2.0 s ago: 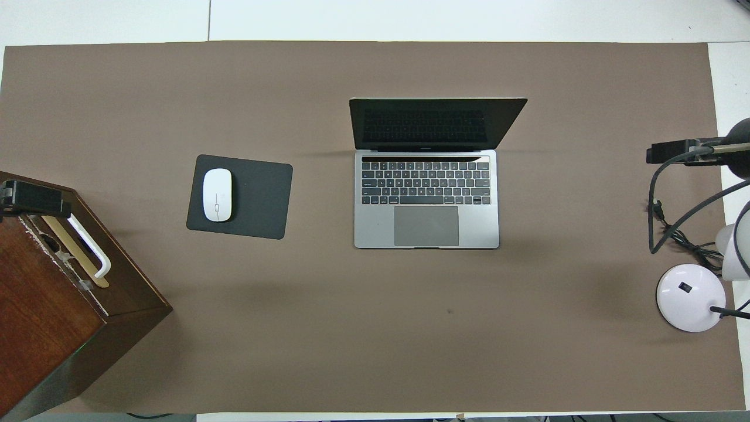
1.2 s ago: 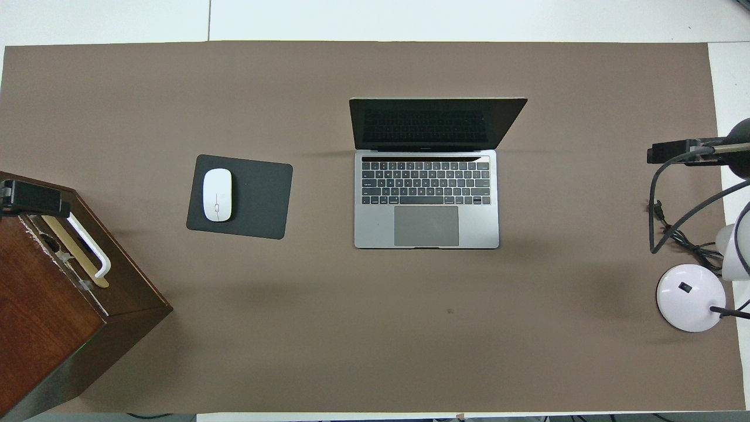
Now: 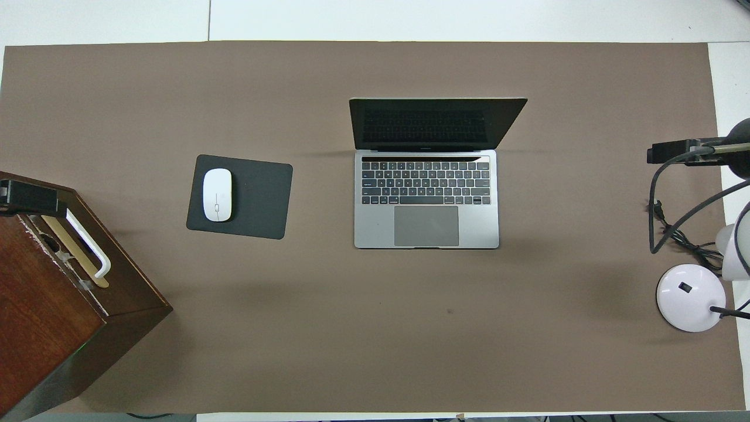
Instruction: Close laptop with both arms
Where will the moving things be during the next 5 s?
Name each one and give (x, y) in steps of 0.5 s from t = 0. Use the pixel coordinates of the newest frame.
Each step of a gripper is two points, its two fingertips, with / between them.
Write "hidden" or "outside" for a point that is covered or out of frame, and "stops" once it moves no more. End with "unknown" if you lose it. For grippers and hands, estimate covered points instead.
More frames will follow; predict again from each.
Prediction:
robot's left gripper: (57, 208)/outside (57, 208)/outside (54, 209)/(4, 214) (32, 206)/(31, 206) (30, 191)/(29, 191) (67, 163)/(66, 163) (133, 162)/(132, 162) (236, 189)/(235, 188) (302, 205)/(302, 205) (345, 206)/(344, 206) (353, 206)/(353, 205)
robot's right gripper: (711, 155)/(652, 155) (711, 155)/(652, 155) (712, 154)/(653, 156) (723, 152)/(670, 157) (730, 118)/(715, 118) (693, 89)/(692, 89) (672, 59)/(672, 59) (622, 45)/(621, 45) (561, 51)/(560, 51) (519, 65)/(518, 65) (497, 79)/(496, 79)

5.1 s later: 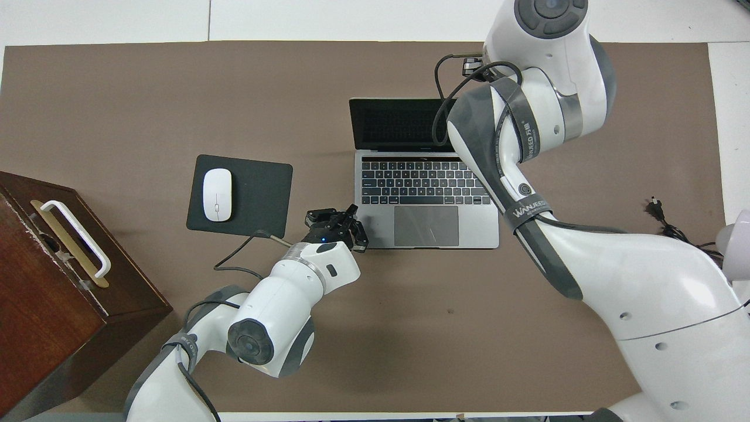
silver laptop: (430, 171) (430, 171) (430, 171) (430, 173) (430, 177) (429, 186) (428, 197) stops
robot's left gripper: (354, 206)/(354, 205) (362, 211)/(362, 211) (366, 214)/(365, 214) (363, 215)/(363, 215) (363, 216)/(363, 216) (365, 220)/(364, 220) stops
robot's right gripper: (495, 79)/(494, 79) (482, 84)/(482, 84) (487, 86)/(486, 86) (489, 98)/(489, 98) (488, 110)/(487, 110) (499, 130)/(498, 130) (502, 151)/(502, 151) (500, 156)/(500, 156) (488, 155)/(487, 155) (469, 158)/(469, 158) (457, 165)/(457, 165)

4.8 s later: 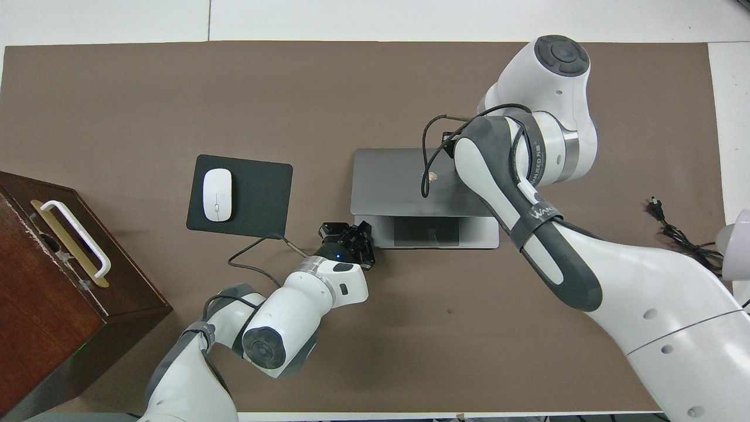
robot's left gripper: (364, 223)/(364, 222) (364, 223)/(364, 222) (364, 223)/(364, 222) (364, 223)/(364, 222) (364, 223)/(364, 222) (364, 223)/(364, 222) (365, 225)/(364, 224) (364, 231)/(364, 230) (358, 246)/(358, 245) (347, 262)/(346, 262) (323, 277)/(323, 277)
robot's right gripper: (459, 163)/(459, 163) (457, 166)/(457, 166) (456, 167)/(456, 167) (456, 167)/(456, 167) (470, 161)/(469, 161) (539, 141)/(539, 141) (633, 117)/(632, 117) (694, 122)/(678, 125) (696, 126)/(632, 135) (689, 138)/(621, 146) (713, 154)/(645, 160)

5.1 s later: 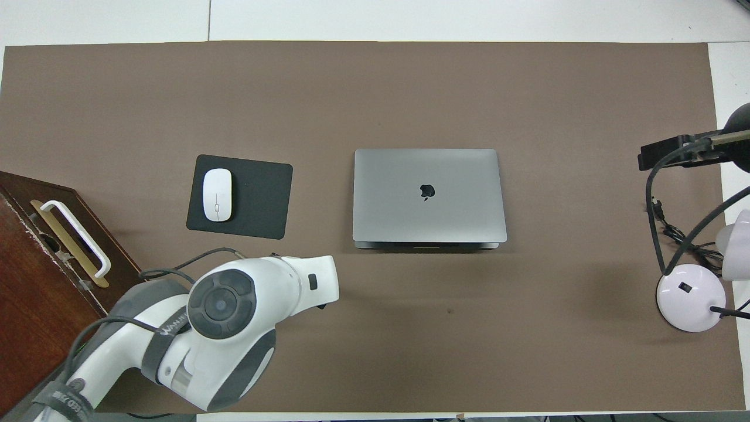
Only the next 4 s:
robot's left gripper: (311, 275)/(311, 274) (262, 254)/(248, 248) (182, 219)/(129, 209) (99, 187)/(39, 186) (67, 152)/(2, 155) (86, 169)/(26, 172) (81, 197)/(19, 200) (72, 199)/(9, 202) (72, 200)/(9, 204)

